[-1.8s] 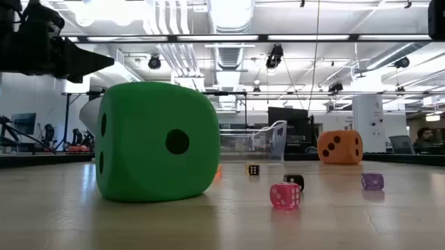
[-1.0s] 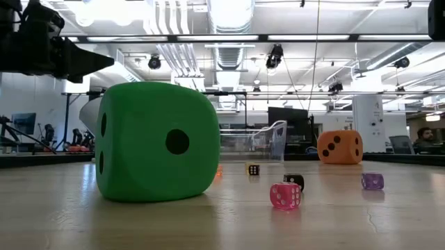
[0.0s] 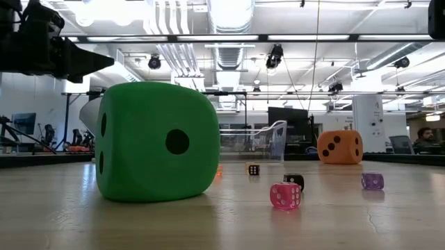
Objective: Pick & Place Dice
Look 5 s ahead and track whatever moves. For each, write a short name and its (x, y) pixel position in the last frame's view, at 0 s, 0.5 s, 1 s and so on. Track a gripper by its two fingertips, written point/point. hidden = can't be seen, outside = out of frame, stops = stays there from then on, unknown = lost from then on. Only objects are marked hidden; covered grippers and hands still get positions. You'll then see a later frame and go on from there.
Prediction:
robot's right gripper: outside outside outside outside outside outside/(353, 16) outside/(352, 16) outside/(359, 18) (359, 23)/(365, 36) (350, 48)/(363, 52) (338, 76)/(354, 80)

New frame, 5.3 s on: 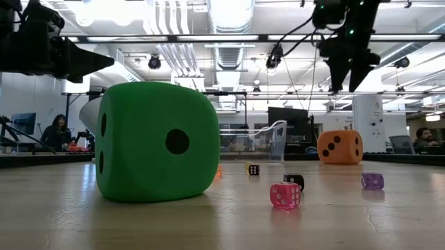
robot's right gripper: (335, 93)/(351, 94) (323, 100)/(337, 102) (325, 109)/(341, 111) (327, 116)/(343, 122) (330, 123)/(345, 125) (330, 126)/(344, 128) (332, 136)/(347, 136) (328, 126)/(343, 128) (329, 127)/(345, 131) (325, 127)/(342, 132) (326, 128)/(341, 132)

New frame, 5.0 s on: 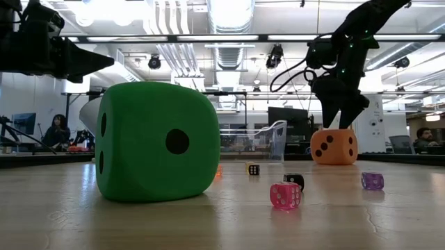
large orange foam die: (334, 147) (334, 147) (331, 147) (331, 147) (331, 147) (331, 145) (325, 128) (301, 94) (272, 96) (254, 110) (256, 126)
robot's right gripper: (326, 128)/(341, 132) (327, 131)/(342, 135) (325, 135)/(338, 138) (325, 137)/(338, 140) (327, 138)/(338, 140) (328, 135)/(339, 138) (321, 114)/(331, 118) (299, 76)/(307, 82) (271, 82)/(272, 86) (258, 101)/(256, 104) (260, 116)/(255, 117)

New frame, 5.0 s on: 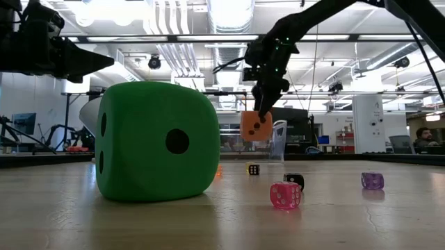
large orange foam die: (256, 126) (254, 131) (256, 133) (256, 136) (257, 140) (261, 147) stops
robot's left gripper: (114, 62)/(114, 62) (114, 62)/(114, 62) (114, 62)/(114, 62) (114, 62)/(114, 62) (114, 62)/(114, 62) (114, 62)/(114, 62) (114, 62)/(114, 62) (114, 62)/(114, 62) (114, 62)/(114, 62) (112, 47)/(112, 47) (136, 33)/(136, 33)
robot's right gripper: (260, 116)/(255, 117) (259, 121)/(253, 121) (260, 123)/(255, 124) (259, 126)/(255, 126) (260, 129)/(255, 128) (259, 126)/(255, 126) (258, 81)/(255, 83) (271, 54)/(265, 58) (282, 47)/(272, 49) (296, 48)/(285, 53) (296, 49)/(285, 53)

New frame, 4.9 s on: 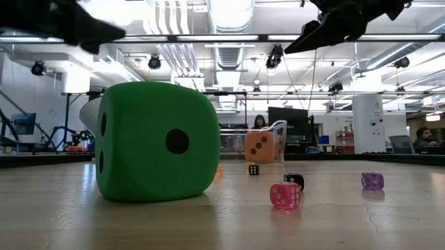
robot's left gripper: (128, 32)/(128, 32) (159, 36)/(159, 36) (177, 20)/(177, 20) (180, 30)/(180, 30) (193, 33)/(193, 33) (196, 39)/(196, 39) (200, 48)/(195, 35) (187, 61)/(198, 27) (165, 77)/(177, 42) (164, 84)/(182, 55) (159, 98)/(178, 72)
robot's right gripper: (296, 49)/(285, 53) (304, 56)/(289, 60) (315, 56)/(293, 61) (325, 42)/(295, 54) stops

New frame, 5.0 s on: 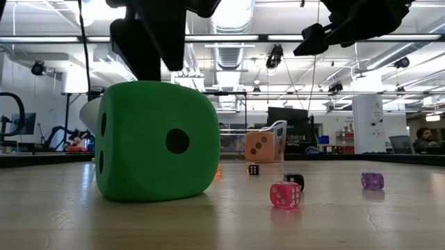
large green foam die: (157, 142) (157, 142) (157, 141) (154, 142) (152, 142) (152, 142) (152, 142) (153, 141) (152, 141) (149, 139) (146, 141)
robot's left gripper: (159, 98)/(178, 72) (157, 103)/(173, 78) (157, 116)/(173, 93) (157, 100)/(169, 75) (156, 102)/(165, 82) (157, 98)/(166, 74) (154, 104)/(161, 86) (152, 95)/(157, 73) (158, 101)/(162, 82) (153, 105)/(164, 85) (144, 102)/(156, 82)

